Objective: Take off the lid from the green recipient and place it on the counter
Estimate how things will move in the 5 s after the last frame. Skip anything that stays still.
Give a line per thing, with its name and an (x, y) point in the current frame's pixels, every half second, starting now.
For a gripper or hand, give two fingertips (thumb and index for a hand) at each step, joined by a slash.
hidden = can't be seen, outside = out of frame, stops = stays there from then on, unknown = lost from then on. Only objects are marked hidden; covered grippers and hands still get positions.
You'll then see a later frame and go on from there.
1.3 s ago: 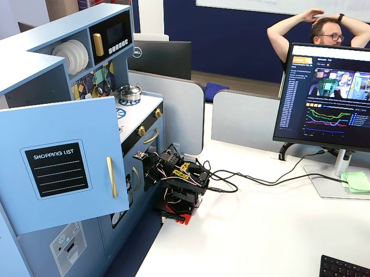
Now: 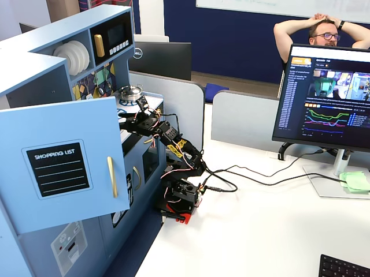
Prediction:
green lid: hidden hidden hidden hidden hidden hidden (97, 96) (114, 97) (118, 109) (120, 114) (120, 114)
black robot gripper: (116, 125)/(118, 115) (106, 121)/(108, 109) (101, 120)/(102, 109) (100, 120)/(102, 112) (100, 120)/(101, 115) (102, 112)/(103, 108) (108, 100)/(109, 97) (120, 100)/(122, 97) (121, 112)/(124, 109) (121, 117)/(126, 112) (117, 112)/(124, 106)
hand on the left: (317, 23)/(327, 17) (320, 20)/(328, 14) (321, 20)/(330, 15) (321, 20)/(330, 15) (321, 20)/(330, 15) (320, 21)/(329, 16) (320, 21)/(329, 16) (322, 20)/(331, 14) (322, 20)/(331, 14) (323, 20)/(332, 13) (326, 18)/(332, 10)
hand on the right: (325, 21)/(317, 18) (328, 19)/(320, 16) (330, 20)/(322, 16) (330, 20)/(322, 16) (330, 20)/(322, 16) (329, 20)/(322, 16) (329, 20)/(321, 17) (331, 19)/(323, 15) (331, 19)/(323, 15) (330, 19)/(322, 15) (334, 21)/(332, 15)

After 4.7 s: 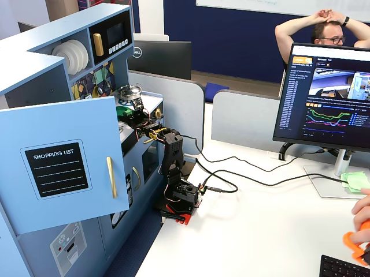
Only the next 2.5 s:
black robot gripper: (120, 117)/(127, 112) (116, 108)/(122, 103) (129, 156)/(133, 152) (137, 191)/(139, 187) (145, 191)/(146, 188) (146, 192)/(147, 189)
hand on the left: (323, 20)/(332, 13) (328, 16)/(332, 9) (328, 16)/(333, 9) (327, 16)/(332, 10) (316, 19)/(320, 13) outside
hand on the right: (330, 18)/(321, 14) (338, 22)/(339, 16) (330, 23)/(323, 24) (325, 26)/(317, 27) (332, 42)/(327, 39) outside

